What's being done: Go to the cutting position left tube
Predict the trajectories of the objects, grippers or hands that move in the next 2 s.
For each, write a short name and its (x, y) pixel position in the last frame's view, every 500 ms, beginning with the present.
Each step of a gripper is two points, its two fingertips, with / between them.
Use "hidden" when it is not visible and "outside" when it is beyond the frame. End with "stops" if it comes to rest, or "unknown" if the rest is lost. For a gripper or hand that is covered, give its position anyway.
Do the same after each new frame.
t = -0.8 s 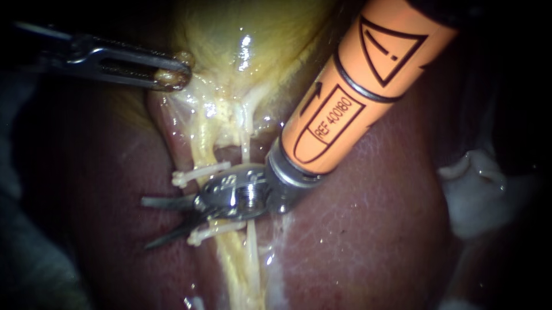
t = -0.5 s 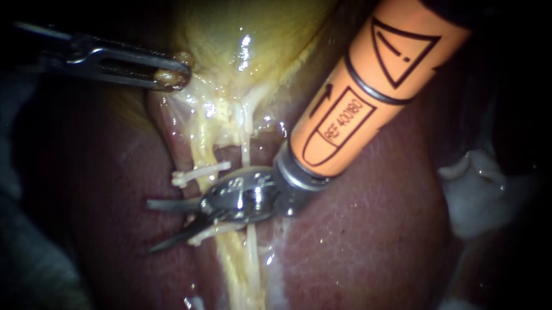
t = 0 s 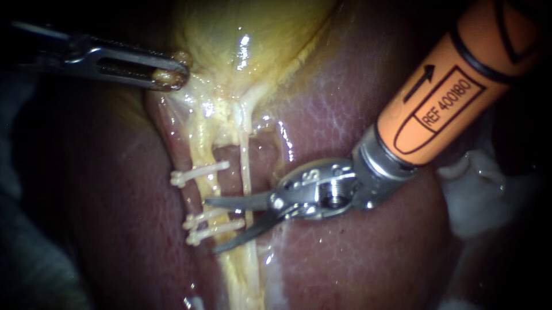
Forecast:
right gripper: (205, 201)/(214, 251) (226, 191)/(235, 239) (232, 180)/(235, 222) (222, 182)/(216, 220) (210, 186)/(197, 222)

